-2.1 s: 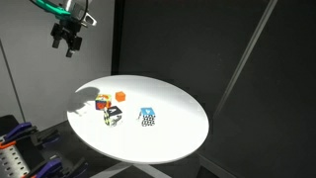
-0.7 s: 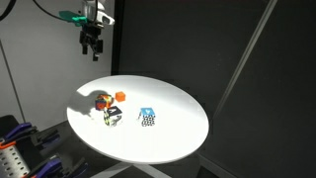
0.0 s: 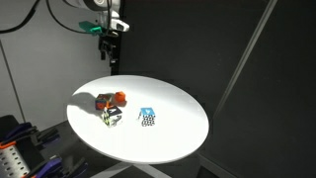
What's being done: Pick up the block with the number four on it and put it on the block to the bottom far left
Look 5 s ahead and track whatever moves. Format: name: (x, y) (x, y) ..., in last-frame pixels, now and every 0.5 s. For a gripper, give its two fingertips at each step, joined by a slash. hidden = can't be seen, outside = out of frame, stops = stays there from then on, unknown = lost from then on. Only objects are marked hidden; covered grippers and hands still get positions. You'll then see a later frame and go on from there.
gripper: (111, 67)/(103, 61) (125, 70)/(118, 64) (138, 75)/(132, 68) (144, 83)/(137, 76) (145, 85)/(139, 78) (145, 85)/(139, 78) (148, 92)/(142, 84) (150, 100)/(145, 92) (151, 106)/(146, 98) (150, 111)/(146, 102) (151, 114)/(146, 106)

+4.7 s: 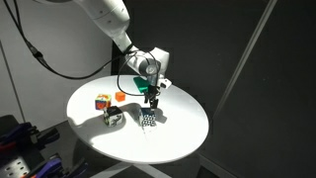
blue-topped number four block: (147, 117) (147, 117) (147, 117) (148, 116) (148, 112) (145, 107) (142, 103) (138, 102) (134, 101) (133, 100) (133, 94)
gripper: (150, 112)/(146, 104) (151, 116)/(147, 107) (151, 118)/(146, 109) (151, 117)/(148, 111) (153, 111)/(150, 108) (153, 104)/(150, 102) (145, 100)/(141, 98) (137, 97)/(133, 96) (137, 98)/(133, 97) (137, 98)/(133, 96) (136, 90)/(133, 90)

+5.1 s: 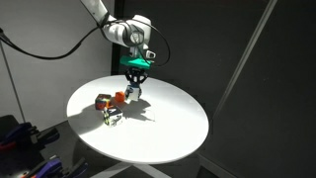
blue-topped number four block: (133, 92) (129, 88) (123, 89) (116, 92) (113, 94) (109, 93) (107, 92) (107, 92) (105, 92) (102, 88) (100, 85)
gripper: (136, 89)/(133, 88) (131, 84)/(128, 84) (124, 85)/(120, 85) (118, 88)/(114, 88) (114, 91)/(110, 91) (110, 89)/(106, 89) (108, 87)/(104, 88) (108, 87)/(104, 88) (107, 88)/(103, 89) (103, 84)/(99, 85) (101, 81)/(97, 82)

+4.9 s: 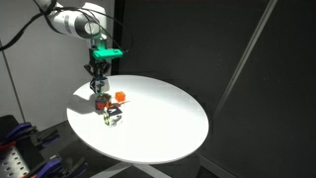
blue-topped number four block: (100, 86) (101, 84) (102, 86) (102, 88) (102, 90) stops
gripper: (101, 81)/(97, 82) (102, 80)/(99, 81) (103, 82)/(99, 83) (102, 84)/(99, 85) (103, 86)/(99, 86) (104, 87)/(100, 88) (105, 88)/(101, 88) (110, 85)/(97, 87) (111, 82)/(97, 85) (112, 77)/(98, 80) (112, 74)/(96, 74)

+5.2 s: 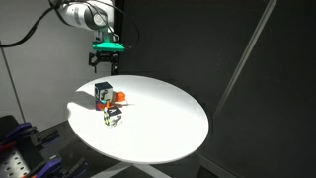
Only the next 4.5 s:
gripper: (113, 73)/(96, 73) (116, 74)/(99, 72) (116, 75)/(100, 73) (116, 75)/(100, 73) (116, 76)/(102, 71) (109, 76)/(97, 70) (104, 70)/(92, 63) (104, 62)/(92, 55) (99, 58)/(87, 51) (99, 59)/(87, 52)

